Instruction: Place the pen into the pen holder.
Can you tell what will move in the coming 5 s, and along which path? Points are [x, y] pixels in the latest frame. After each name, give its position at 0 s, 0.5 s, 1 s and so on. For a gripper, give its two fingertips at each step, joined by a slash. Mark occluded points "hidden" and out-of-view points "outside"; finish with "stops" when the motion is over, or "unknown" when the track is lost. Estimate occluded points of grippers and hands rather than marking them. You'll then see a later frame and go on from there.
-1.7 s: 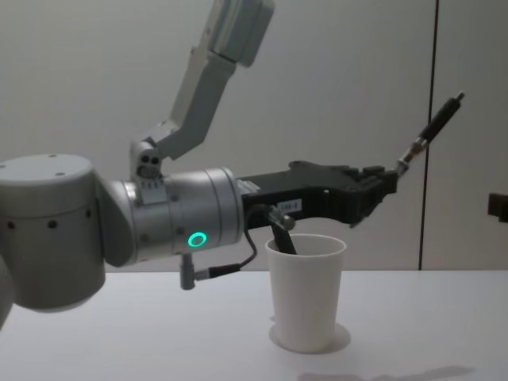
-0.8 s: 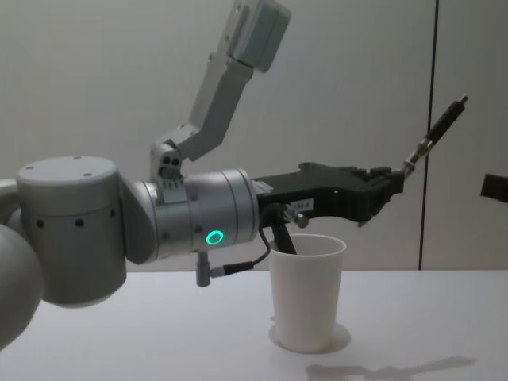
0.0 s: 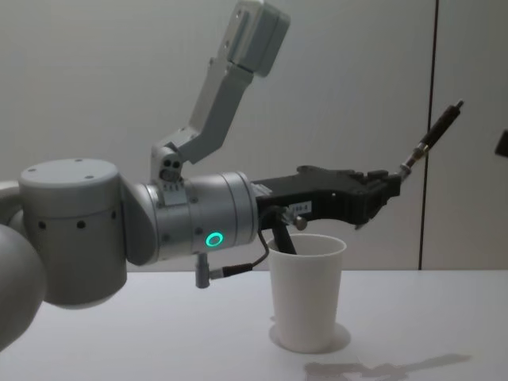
black pen with clear middle: [409, 165] [408, 166] [408, 166] [408, 166] [408, 166] [408, 166] [408, 166] [408, 166] [408, 165] [411, 161] [419, 152]
left gripper: [397, 186]/[386, 179] [396, 186]/[385, 180] [396, 187]/[385, 180] [396, 187]/[385, 180] [396, 187]/[385, 180] [396, 187]/[385, 180] [396, 187]/[385, 180] [396, 187]/[385, 180] [396, 186]/[385, 180] [398, 184]/[386, 177] [407, 190]/[378, 177]
right gripper: [499, 144]/[506, 169] [499, 127]/[506, 159] [483, 114]/[501, 149] [461, 108]/[485, 146] [447, 110]/[469, 150] [434, 113]/[454, 151] [421, 116]/[440, 149] [407, 119]/[426, 147] [412, 124]/[420, 139] [417, 122]/[422, 131] [423, 113]/[427, 121]

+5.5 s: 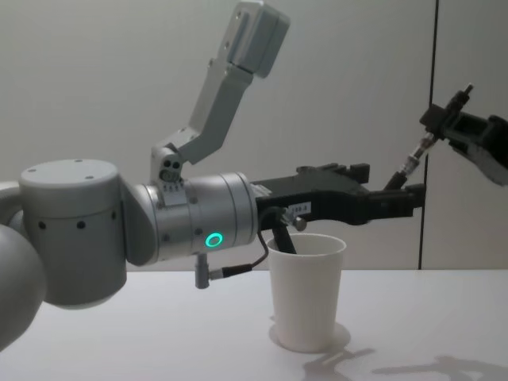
black pen with clear middle: [421, 152] [436, 150] [448, 139] [452, 130] [445, 128] [429, 128] [406, 125] [392, 127] [379, 129] [361, 131] [345, 138]
right gripper: [425, 114]/[429, 122] [439, 110]/[444, 118] [451, 102]/[456, 109] [455, 95]/[460, 102] [449, 93]/[453, 100] [431, 94]/[436, 101] [404, 91]/[409, 98] [389, 94]/[394, 101] [376, 97]/[381, 103] [356, 100]/[361, 105] [340, 108]/[344, 113]

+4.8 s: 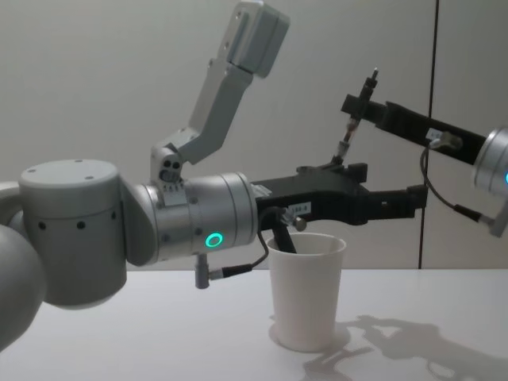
black pen with clear middle: [350, 133] [337, 144] [326, 155] [321, 162] [320, 161] [326, 149] [319, 179] [314, 242] [314, 274] stops
right gripper: [345, 103]/[349, 108] [332, 115]/[336, 119] [319, 127]/[323, 131] [314, 136]/[318, 139] [313, 134]/[317, 137] [318, 122]/[322, 125] [316, 120]/[327, 123] [310, 118]/[336, 125] [308, 113]/[353, 126] [314, 107]/[368, 122] [322, 102]/[379, 118]

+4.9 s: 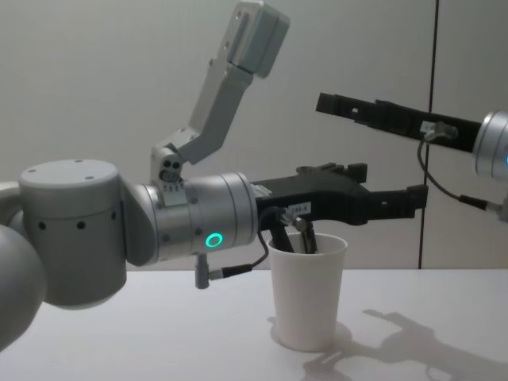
left gripper: [424, 196]/[364, 173] [424, 196]/[364, 173] [424, 196]/[364, 173] [424, 196]/[364, 173] [424, 196]/[364, 173] [416, 197]/[356, 174] [407, 198]/[348, 174] [392, 199]/[332, 175] [347, 200]/[285, 176] [306, 199]/[241, 175] [274, 197]/[205, 172]
right gripper: [319, 102]/[376, 118] [334, 100]/[392, 115] [353, 97]/[412, 113] [389, 95]/[450, 112] [434, 109]/[498, 126] [440, 130]/[502, 148] [447, 152]/[505, 170] [449, 176]/[506, 195] [438, 204]/[504, 227] [437, 208]/[503, 231] [437, 209]/[503, 232]

